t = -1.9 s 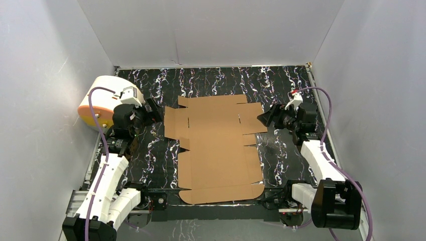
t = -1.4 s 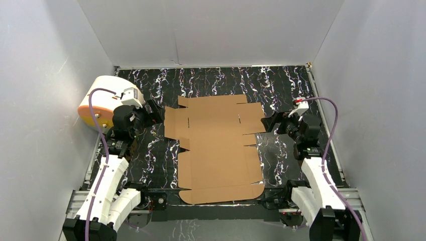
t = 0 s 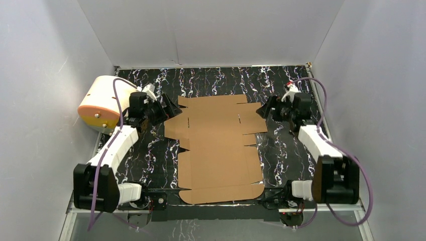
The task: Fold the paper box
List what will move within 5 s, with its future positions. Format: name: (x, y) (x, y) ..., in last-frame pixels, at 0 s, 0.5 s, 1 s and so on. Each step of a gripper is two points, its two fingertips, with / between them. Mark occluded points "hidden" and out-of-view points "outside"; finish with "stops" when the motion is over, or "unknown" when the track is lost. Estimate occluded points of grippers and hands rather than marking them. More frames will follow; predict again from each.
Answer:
robot's left gripper: (168, 117)/(181, 111) (176, 117)/(191, 110) (183, 117)/(198, 112) (187, 116)/(202, 112) (188, 115)/(203, 112) (188, 115)/(203, 112) (189, 115)/(204, 111) (188, 117)/(203, 114) (193, 122)/(209, 119) (195, 128)/(211, 126) (195, 127)/(211, 125)
robot's right gripper: (257, 110)/(270, 112) (241, 99)/(256, 98) (236, 102)/(251, 100) (232, 101)/(246, 100) (232, 99)/(245, 99) (229, 93)/(240, 93) (220, 99)/(231, 99) (230, 98)/(244, 97) (254, 114)/(269, 116) (255, 119)/(268, 121) (256, 120)/(266, 122)

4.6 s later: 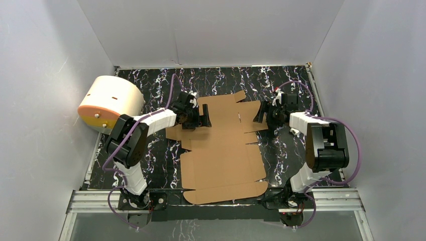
robot's left gripper: (196, 128)/(211, 126) (195, 127)/(210, 125) (195, 127)/(210, 125) (195, 127)/(210, 125) (195, 127)/(210, 125) (195, 127)/(210, 125) (195, 127)/(210, 125) (195, 124)/(211, 122) (197, 131)/(214, 131) (199, 137)/(216, 137) (199, 138)/(215, 138)
robot's right gripper: (254, 120)/(267, 122) (256, 119)/(265, 120) (248, 117)/(256, 118) (240, 116)/(249, 116) (235, 114)/(243, 114) (231, 119)/(239, 119) (230, 122)/(238, 121) (233, 113)/(245, 112) (243, 126)/(258, 125) (247, 139)/(262, 139) (242, 140)/(257, 140)

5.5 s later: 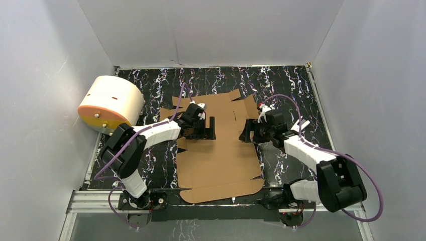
robot's left gripper: (199, 138)/(215, 138) (199, 138)/(215, 138) (199, 138)/(215, 138) (199, 138)/(215, 138) (199, 138)/(215, 138) (198, 137)/(215, 138) (182, 123)/(199, 120) (167, 108)/(181, 102) (171, 105)/(181, 101) (178, 103)/(180, 102) (183, 94)/(185, 94)
robot's right gripper: (239, 137)/(252, 137) (239, 135)/(250, 134) (243, 136)/(258, 136) (239, 136)/(251, 136) (230, 134)/(241, 133) (225, 137)/(235, 136) (230, 131)/(243, 128) (230, 123)/(245, 119) (227, 122)/(242, 117) (220, 112)/(233, 105) (219, 100)/(229, 87)

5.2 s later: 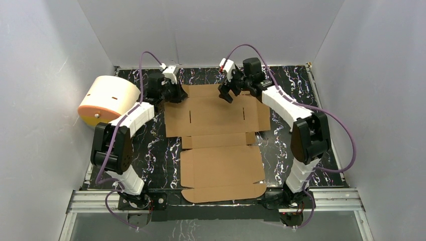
robot's left gripper: (186, 95)/(188, 95) (191, 93)/(193, 94) (192, 96)/(193, 96) (189, 93)/(193, 95) (175, 94)/(182, 95) (165, 107)/(173, 105) (162, 111)/(171, 109) (159, 106)/(170, 104) (172, 107)/(176, 107) (180, 111)/(181, 111) (191, 115)/(192, 115)
robot's right gripper: (219, 96)/(228, 81) (225, 93)/(229, 79) (225, 93)/(225, 90) (226, 96)/(226, 96) (225, 97)/(225, 97) (222, 99)/(222, 99) (225, 101)/(225, 101) (225, 101)/(225, 101) (226, 101)/(226, 101) (225, 98)/(225, 98) (226, 102)/(226, 102)

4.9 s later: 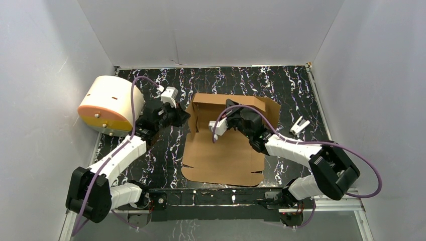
brown cardboard box: (226, 136) (226, 138) (225, 138) (223, 138) (222, 138) (222, 138) (221, 138) (220, 138) (220, 138) stops
robot's left gripper: (189, 115)/(190, 115) (194, 118)/(197, 118) (189, 121)/(197, 123) (168, 107)/(179, 108) (172, 120)/(183, 121) (180, 120)/(190, 122) (184, 119)/(193, 122) (187, 118)/(196, 121) (188, 116)/(196, 119) (188, 113)/(195, 115) (189, 111)/(195, 111)
robot's right gripper: (226, 101)/(226, 101) (226, 104)/(226, 104) (225, 107)/(225, 107) (225, 107)/(225, 107) (224, 108)/(224, 108) (224, 108)/(224, 108) (222, 108)/(222, 108) stops

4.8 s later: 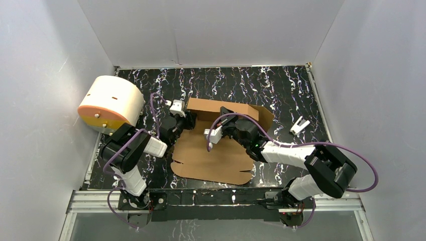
brown cardboard box: (218, 138) (216, 138) (214, 138) (213, 138) (212, 138) (210, 142) (208, 143) stops
robot's left gripper: (188, 112)/(195, 113) (188, 110)/(193, 110) (187, 108)/(191, 108) (184, 109)/(189, 107) (182, 109)/(187, 107) (171, 114)/(185, 111) (169, 115)/(185, 113) (164, 122)/(180, 118) (179, 127)/(192, 124) (201, 135)/(213, 134) (221, 134)/(234, 133)
robot's right gripper: (220, 109)/(220, 109) (219, 109)/(219, 109) (218, 110)/(218, 110) (217, 111)/(217, 111) (215, 111)/(215, 111) (214, 112)/(214, 112) (213, 112)/(213, 112) (212, 112)/(211, 109) (221, 122)/(225, 107) (241, 121)/(255, 111) (256, 128)/(267, 124)

